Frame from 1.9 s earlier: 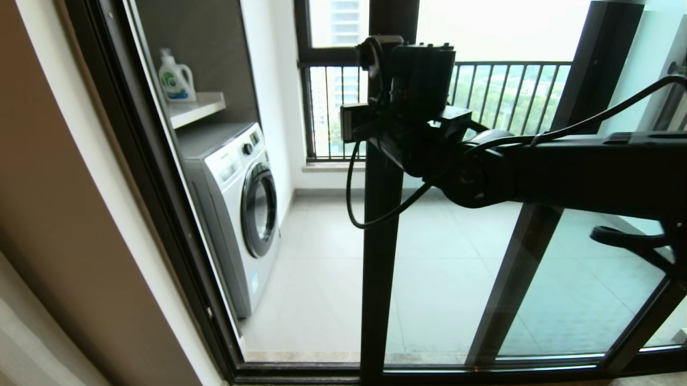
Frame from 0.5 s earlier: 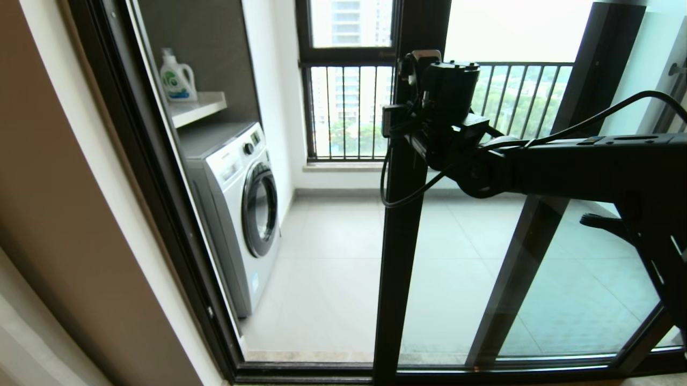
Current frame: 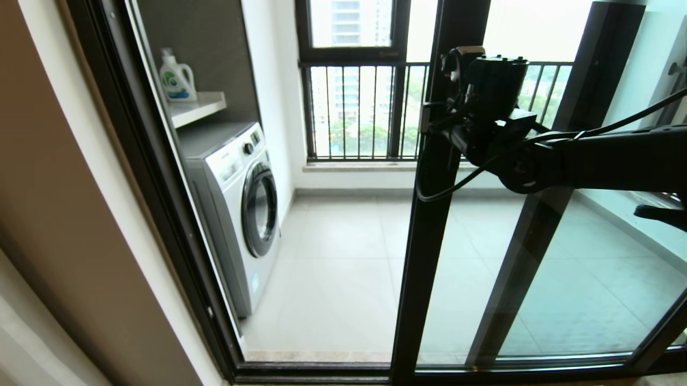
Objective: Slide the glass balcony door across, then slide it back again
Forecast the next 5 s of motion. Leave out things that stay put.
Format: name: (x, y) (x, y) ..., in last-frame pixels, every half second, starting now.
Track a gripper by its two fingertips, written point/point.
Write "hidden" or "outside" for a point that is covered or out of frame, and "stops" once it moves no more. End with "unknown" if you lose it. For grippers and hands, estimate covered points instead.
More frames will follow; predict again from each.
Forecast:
black-framed sliding glass door: (551, 193) (570, 198) (586, 202) (591, 203) (597, 205) (603, 207) (609, 210) stops
robot's right gripper: (439, 95)/(440, 95) (485, 88)/(486, 88) (513, 97)/(515, 97) (545, 94)/(547, 94) (572, 94)/(574, 94) (597, 96)/(599, 96) (611, 96)/(613, 96) (615, 76)/(618, 76) (679, 41)/(682, 41) outside (682, 101)/(684, 101)

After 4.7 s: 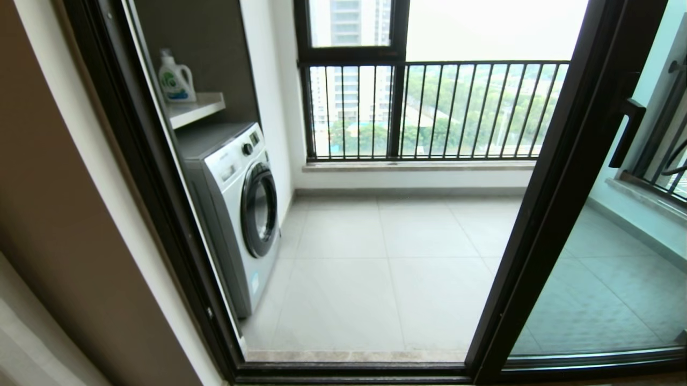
robot's right gripper: outside (665, 104)/(667, 104) (612, 98)/(614, 98) (583, 90)/(585, 90) (580, 88)/(582, 88) (613, 64)/(615, 64) (652, 88)/(655, 88) (624, 104)/(627, 104) (597, 95)/(599, 95) (584, 94)/(586, 94) (580, 94)/(582, 94)

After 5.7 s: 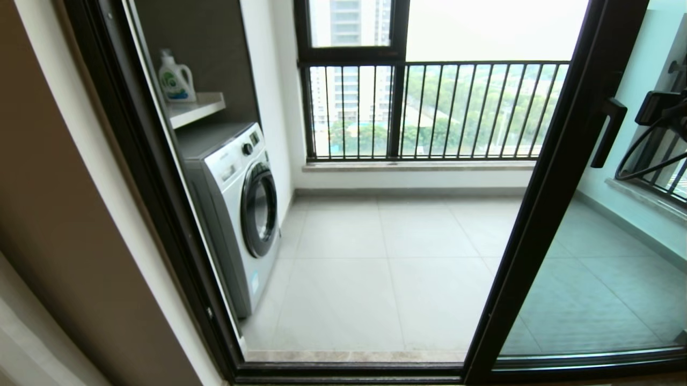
black-framed sliding glass door: (602, 208) (602, 208) (601, 208) (600, 207) (593, 204) (585, 202) (574, 199) (561, 196) (543, 192) (526, 189) (511, 187)
robot's right gripper: (649, 87)/(651, 87) (628, 106)/(630, 106) (591, 102)/(594, 102) (575, 101)/(577, 101) (556, 99)/(558, 99) (538, 99)/(540, 99) (505, 96)/(507, 96) (465, 94)/(467, 94) (426, 95)/(428, 95) (391, 98)/(393, 98) (382, 100)/(384, 100)

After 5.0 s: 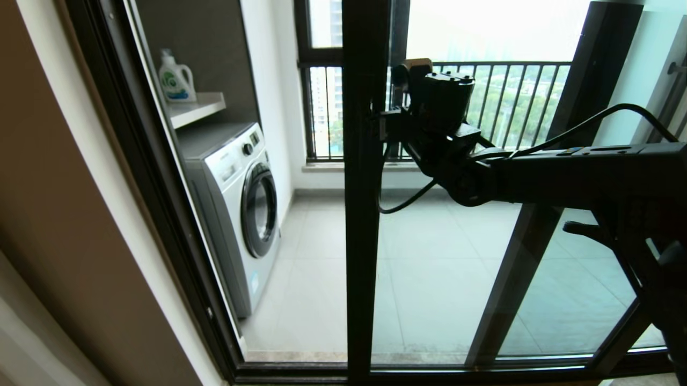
robot's right gripper: (382, 100)/(384, 100) (421, 74)/(422, 74) (575, 59)/(578, 58) outside outside outside outside stops

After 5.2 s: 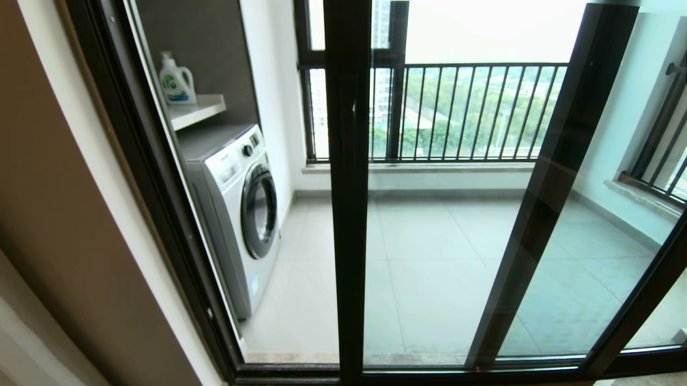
black-framed sliding glass door: (502, 184) (502, 184) (502, 184) (502, 184) (502, 184) (502, 184) (501, 184) (495, 184) (485, 182) (474, 180) (463, 179)
robot's left gripper: outside (10, 69)/(12, 69) (247, 61)/(249, 61) (362, 73)/(365, 73) (404, 94)/(407, 94) (376, 119)/(378, 120) (359, 111)/(361, 111) (339, 107)/(340, 107) (321, 102)/(322, 102) (306, 100)/(308, 101) (285, 106)/(287, 106)

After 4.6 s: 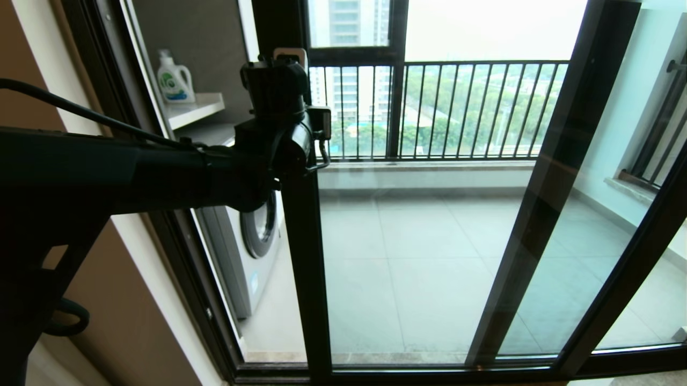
black-framed sliding glass door: (472, 180) (461, 179) (451, 178) (441, 178) (427, 177) (412, 177) (395, 177) (378, 177) (369, 177) stops
robot's left gripper: (303, 99)/(304, 99) (280, 106)/(281, 106) (259, 109)/(261, 109) (245, 112)/(247, 112) (227, 110)/(229, 110) (206, 112)/(207, 112) (178, 113)/(180, 112) (159, 113)/(160, 113) (153, 115)/(155, 115) (140, 118)/(142, 118) (136, 120)/(138, 120)

